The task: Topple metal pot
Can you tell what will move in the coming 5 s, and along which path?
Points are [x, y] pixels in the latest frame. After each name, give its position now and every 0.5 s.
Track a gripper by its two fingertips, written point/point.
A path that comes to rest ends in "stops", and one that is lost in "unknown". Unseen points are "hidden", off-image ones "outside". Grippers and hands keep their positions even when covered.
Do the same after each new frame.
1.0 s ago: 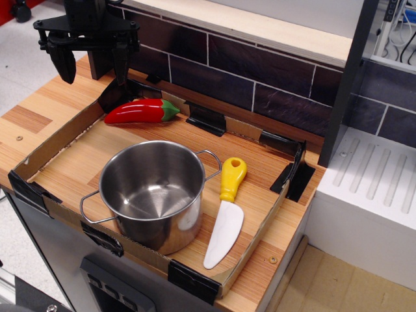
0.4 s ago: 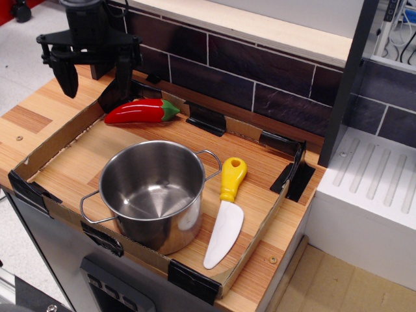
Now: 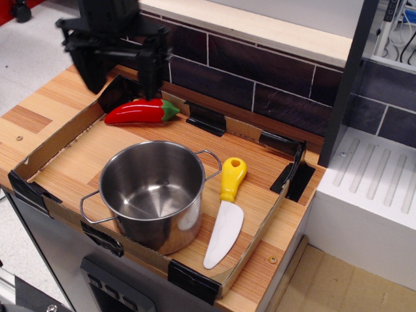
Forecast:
metal pot: [153, 196] [153, 196] [153, 196] [153, 196] [153, 196] [149, 192] [141, 183] [145, 166] [138, 161] [116, 162] [102, 162]
black robot gripper: [96, 92]/[149, 99] [122, 133]/[175, 146] [148, 174]/[200, 193] [168, 191]/[221, 212] [182, 200]/[208, 211] [181, 200]/[193, 206] [167, 173]/[178, 176] [163, 130]/[174, 132] [155, 120]/[166, 122] [138, 123]/[157, 123] [106, 94]/[152, 95]

